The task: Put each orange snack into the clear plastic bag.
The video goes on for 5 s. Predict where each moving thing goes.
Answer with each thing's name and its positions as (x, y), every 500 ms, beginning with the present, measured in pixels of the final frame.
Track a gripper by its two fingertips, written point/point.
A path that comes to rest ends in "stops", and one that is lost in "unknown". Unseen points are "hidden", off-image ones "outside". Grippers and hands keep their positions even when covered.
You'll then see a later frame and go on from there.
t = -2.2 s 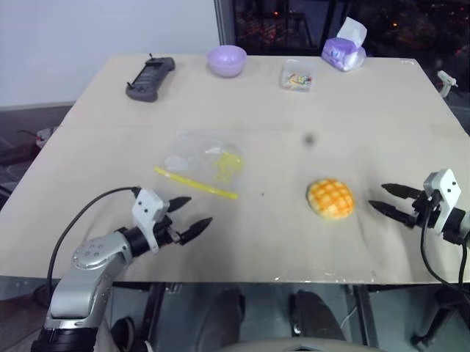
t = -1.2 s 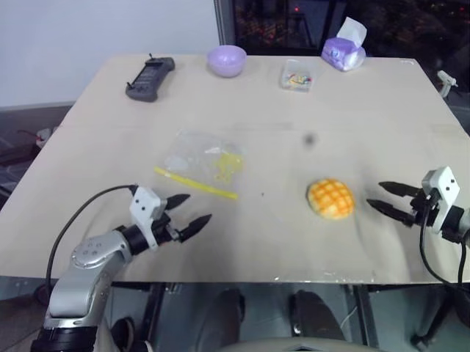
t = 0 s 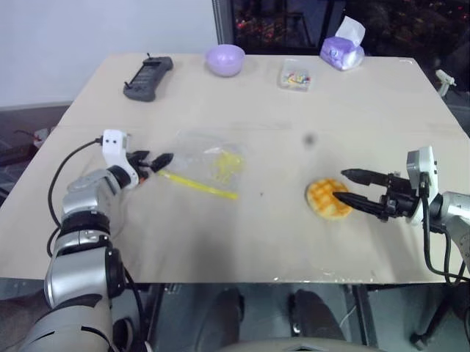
clear plastic bag with yellow zipper: (204, 162) (208, 165) (221, 170) (228, 166) (232, 162) (228, 163) (230, 154) (235, 143) (239, 133) (241, 131) (237, 132)
left gripper: (150, 152)/(173, 154) (182, 160)/(186, 158) (189, 183)/(191, 183) (201, 175)/(203, 174) (210, 164)/(212, 163) (208, 165)/(209, 164) (208, 158)/(213, 163) (208, 149)/(219, 161) (212, 140)/(227, 158) (229, 135)/(244, 154) (231, 144)/(245, 162)
right gripper: (341, 172)/(332, 193) (343, 176)/(334, 196) (344, 175)/(335, 196) (331, 178)/(323, 200) (292, 173)/(285, 196) (271, 168)/(269, 175) (274, 153)/(273, 156) (281, 134)/(279, 137) (285, 120)/(284, 122) (279, 120)/(278, 123) (272, 121)/(271, 124)

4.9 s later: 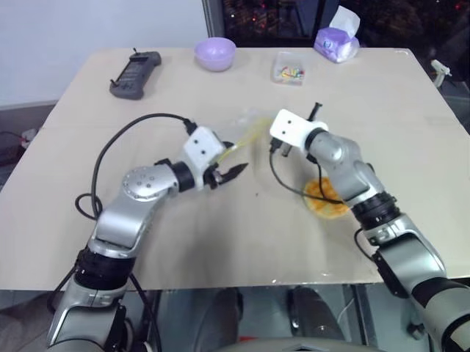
clear plastic bag with yellow zipper: (238, 132) (234, 134) (235, 134) (236, 134) (239, 134) (249, 135) (255, 136) (259, 139) (264, 140) (269, 140) (271, 138)
left gripper: (234, 144)/(248, 164) (217, 142)/(230, 156) (221, 148)/(227, 155) (225, 151)/(227, 153) (226, 153)/(229, 155) (232, 158)/(234, 161) (238, 158)/(240, 161) (241, 159)/(244, 162) (245, 160)/(246, 163) (248, 161)/(249, 164) (250, 164)/(252, 166)
right gripper: (274, 120)/(272, 123) (267, 122)/(265, 125) (267, 124)/(265, 127) (269, 123)/(266, 130) (279, 117)/(270, 139) (288, 134)/(279, 154) (261, 144)/(257, 148) (261, 149)/(257, 153) (267, 150)/(263, 154) (274, 150)/(269, 156) (283, 148)/(277, 157)

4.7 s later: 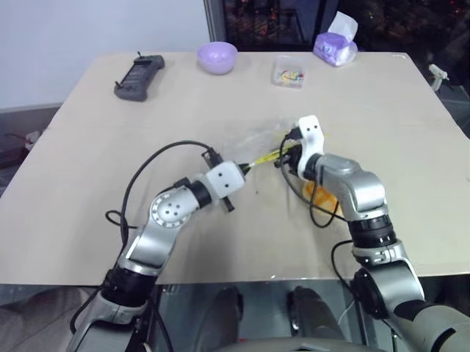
clear plastic bag with yellow zipper: (270, 140) (271, 136) (270, 134) (268, 133) (266, 131) (264, 135) stops
left gripper: (249, 164)/(250, 166) (251, 164)/(253, 166) (251, 161)/(252, 164) (248, 156)/(249, 159) (244, 150)/(246, 153) (250, 152)/(252, 154) (257, 155)/(258, 158) (255, 155)/(257, 158) (253, 153)/(254, 156) stops
right gripper: (279, 152)/(275, 158) (285, 146)/(278, 155) (289, 133)/(276, 154) (281, 134)/(272, 148) (273, 136)/(268, 141) (274, 140)/(270, 143) (280, 147)/(277, 150) (296, 150)/(288, 166) (319, 166)/(306, 186) (343, 183)/(324, 206) (347, 190)/(330, 209)

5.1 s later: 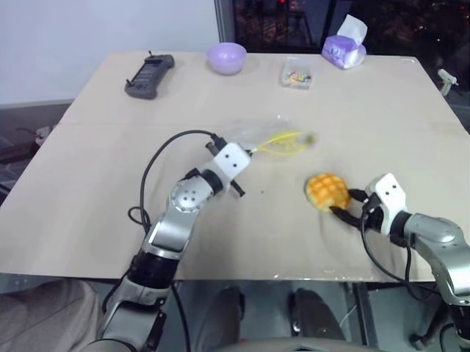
clear plastic bag with yellow zipper: (267, 137) (268, 137) (279, 139) (271, 134) (273, 142) (281, 138) (284, 144) (283, 142) (285, 150) (288, 152) (289, 151)
round orange crosshatched bun: (328, 193) (322, 187) (300, 161) (301, 159) (304, 158) (315, 157) (319, 158) (313, 154) (308, 157) (296, 151) (286, 143)
left gripper: (251, 150)/(253, 153) (253, 151)/(254, 153) (266, 155)/(267, 158) (274, 163)/(275, 166) (282, 172)/(283, 175) (280, 172)/(281, 175) (280, 173)/(281, 176) (283, 172)/(284, 175) (285, 171)/(285, 174) (289, 171)/(290, 174) (294, 172)/(295, 176)
right gripper: (346, 191)/(329, 208) (337, 192)/(333, 199) (314, 166)/(310, 173) (314, 165)/(310, 171) (316, 164)/(312, 169) (328, 161)/(324, 166) (331, 163)/(328, 168) (325, 160)/(321, 165) (320, 162)/(317, 167) (309, 157)/(306, 162) (296, 151)/(294, 155)

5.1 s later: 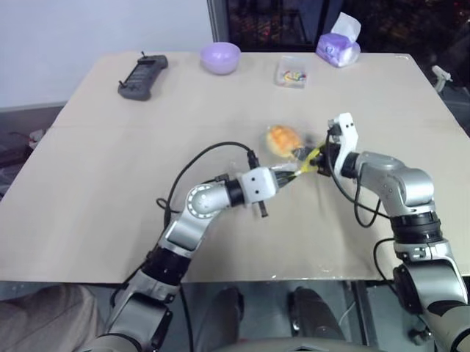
clear plastic bag with yellow zipper: (289, 151) (289, 155) (290, 157) (292, 158) (293, 158) (293, 158) (307, 133) (308, 124) (297, 140) (302, 146) (302, 146)
round orange crosshatched bun: (284, 142) (279, 154) (280, 158) (281, 160) (283, 163) (283, 162) (302, 142) (309, 133) (300, 147) stops
left gripper: (295, 172)/(296, 176) (292, 170)/(292, 173) (284, 165)/(285, 168) (281, 163)/(282, 166) (278, 161)/(279, 164) (278, 161)/(279, 164) (275, 133)/(277, 136) (272, 105)/(273, 109) (275, 118)/(275, 122) (273, 127)/(274, 131) (274, 128)/(275, 132)
right gripper: (294, 150)/(292, 153) (296, 148)/(294, 158) (311, 153)/(303, 163) (320, 152)/(314, 165) (330, 151)/(325, 166) (328, 154)/(327, 158) (345, 119)/(343, 125) (358, 107)/(356, 111) (352, 128)/(346, 148) (283, 106)/(276, 130) (278, 120)/(273, 143)

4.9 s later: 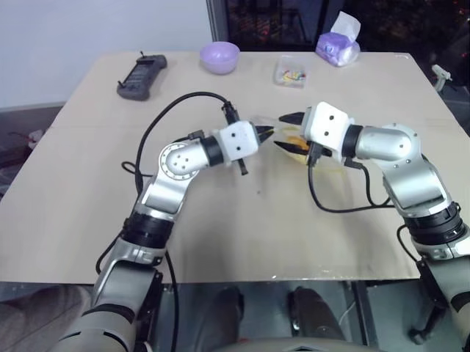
clear plastic bag with yellow zipper: (302, 145) (302, 148) (301, 150) (301, 151) (303, 150) (302, 147) (290, 144) (273, 143) (254, 142) (261, 141) (265, 141)
round orange crosshatched bun: (303, 150) (303, 150) (301, 153) (301, 153) (301, 153) (300, 151) (295, 148) (284, 147) (263, 146) (270, 146) (274, 146)
left gripper: (274, 128)/(275, 131) (274, 132)/(275, 136) (272, 135)/(273, 140) (275, 137)/(275, 142) (275, 137)/(275, 142) (272, 135)/(273, 139) (255, 135)/(255, 138) (237, 133)/(239, 136) (222, 136)/(223, 138) (228, 141)/(230, 143) (232, 143)/(234, 145)
right gripper: (278, 119)/(273, 142) (278, 125)/(274, 148) (278, 131)/(276, 147) (276, 132)/(274, 146) (277, 136)/(275, 142) (280, 136)/(279, 142) (286, 137)/(285, 143) (293, 138)/(292, 143) (306, 132)/(305, 137) (298, 149)/(294, 161) (292, 153)/(286, 167)

